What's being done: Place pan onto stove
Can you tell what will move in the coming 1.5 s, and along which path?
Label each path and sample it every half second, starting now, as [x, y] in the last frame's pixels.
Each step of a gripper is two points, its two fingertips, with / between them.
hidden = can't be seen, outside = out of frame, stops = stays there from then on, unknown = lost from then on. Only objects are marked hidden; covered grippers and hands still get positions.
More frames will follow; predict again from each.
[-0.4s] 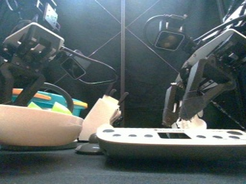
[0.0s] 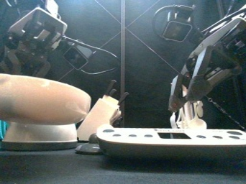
beige pan with gray handle: [38, 99] [74, 74] [121, 89] [145, 102]
left gripper: [18, 95]/[25, 96] [49, 71]/[55, 72] [101, 87]/[106, 88] [120, 99]/[126, 99]
right gripper: [172, 111]/[191, 101] [187, 111]/[206, 102] [200, 114]/[219, 105] [202, 115]/[223, 106]

